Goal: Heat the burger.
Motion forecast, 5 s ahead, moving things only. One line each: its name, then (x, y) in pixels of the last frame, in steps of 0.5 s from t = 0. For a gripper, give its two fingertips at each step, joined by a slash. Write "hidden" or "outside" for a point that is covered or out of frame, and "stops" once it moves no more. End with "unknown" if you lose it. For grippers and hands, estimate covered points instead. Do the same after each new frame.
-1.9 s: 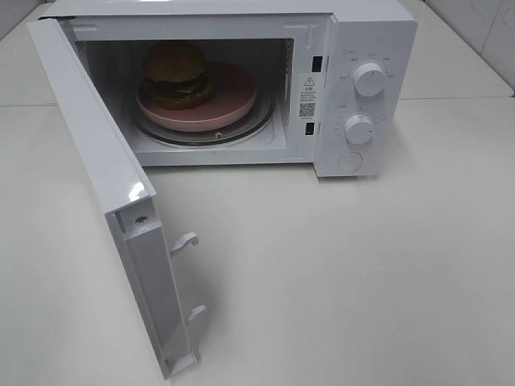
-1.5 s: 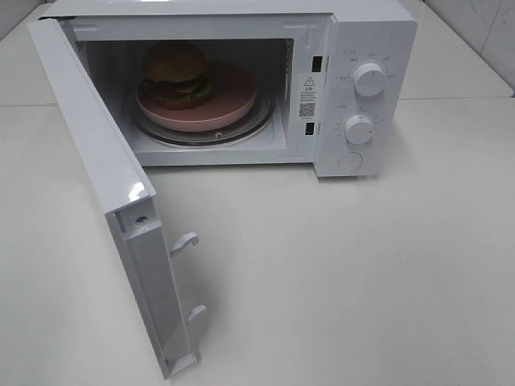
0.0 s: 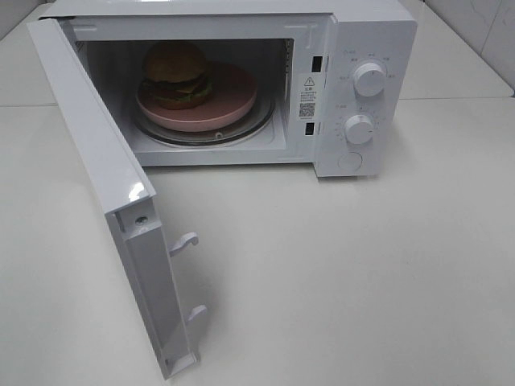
white microwave door: (113, 193) (113, 193) (113, 193) (113, 193) (113, 193) (113, 193) (113, 193) (113, 193) (113, 193) (114, 192) (125, 187)
left gripper: outside outside outside outside outside outside outside outside (43, 145)/(47, 154) (67, 149)/(70, 159) (80, 142)/(84, 151)

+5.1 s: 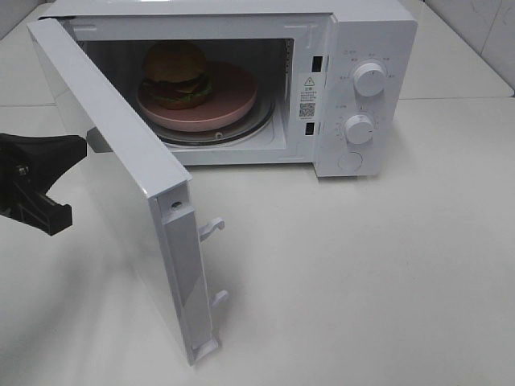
white microwave door: (127, 186) (146, 171) (176, 146) (191, 121) (192, 106) (192, 101) stops
left gripper: (82, 140)/(85, 149) (102, 144)/(105, 152) (133, 123)/(136, 131) (149, 102)/(153, 110) (174, 90)/(178, 96) (212, 81)/(218, 86) (213, 102)/(219, 109) (203, 132)/(211, 142) (193, 161)/(202, 174) outside outside

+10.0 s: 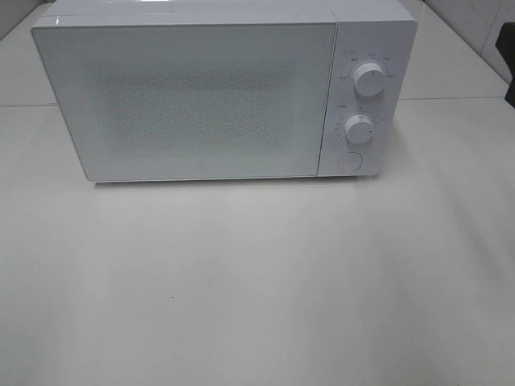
right gripper: (499, 39)/(506, 27) (458, 93)/(465, 84) (378, 166)/(386, 163) (352, 150)/(396, 154) (343, 135)/(390, 138) (336, 127)/(386, 128) (335, 127)/(384, 129) (333, 128)/(382, 129) (334, 128)/(379, 131) (340, 125)/(375, 134) (346, 123)/(371, 137)

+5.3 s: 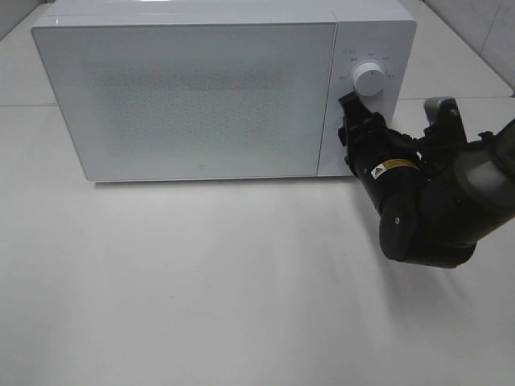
right gripper: (349, 121)/(369, 138) (357, 118)/(360, 141) (363, 116)/(354, 143) (363, 115)/(352, 147) (363, 113)/(350, 152) (363, 111)/(346, 157) (362, 114)/(344, 163) (368, 111)/(363, 163) (355, 101)/(368, 129) (344, 111)/(352, 96) outside

